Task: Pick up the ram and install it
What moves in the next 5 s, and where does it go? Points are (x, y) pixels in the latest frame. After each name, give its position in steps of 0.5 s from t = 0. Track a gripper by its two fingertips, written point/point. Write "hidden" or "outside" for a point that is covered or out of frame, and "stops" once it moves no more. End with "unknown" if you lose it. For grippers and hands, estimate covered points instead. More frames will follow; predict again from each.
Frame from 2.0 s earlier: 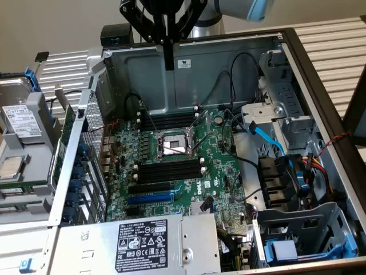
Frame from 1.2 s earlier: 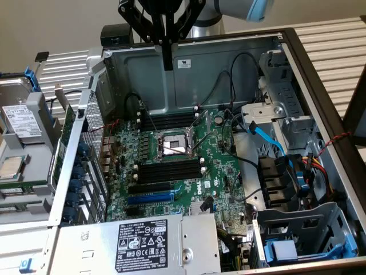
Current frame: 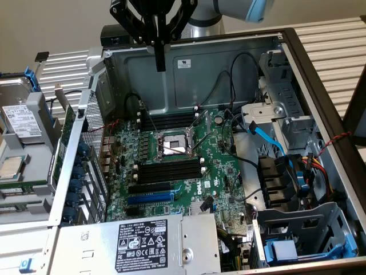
black robot gripper: (159, 72)/(164, 71) (150, 73)/(155, 72) (140, 74)/(145, 73) (129, 75)/(133, 75) (116, 77)/(121, 76) (102, 79)/(106, 78) (89, 80)/(93, 80) (74, 82)/(79, 82) (60, 84)/(65, 84) (48, 86)/(52, 86) (35, 89)/(39, 88)

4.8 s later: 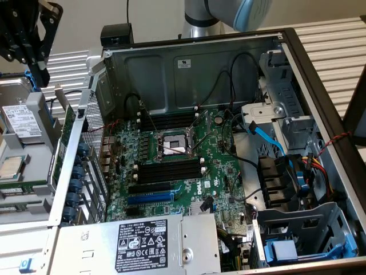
black robot gripper: (40, 88)/(44, 87) (26, 90)/(31, 89) (14, 92)/(19, 91) (9, 92)/(13, 92) outside outside outside outside outside outside outside

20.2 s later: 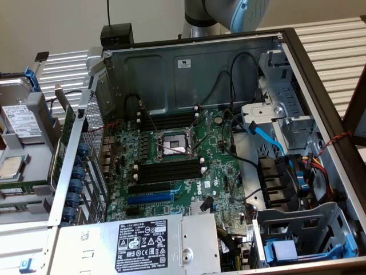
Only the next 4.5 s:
black robot gripper: outside (3, 155)/(0, 171) (5, 159)/(0, 175) (6, 163)/(0, 180) (8, 168)/(2, 184) (9, 171)/(2, 189) (10, 177)/(3, 196) (12, 184)/(5, 203) (15, 187)/(8, 207) (17, 191)/(11, 211)

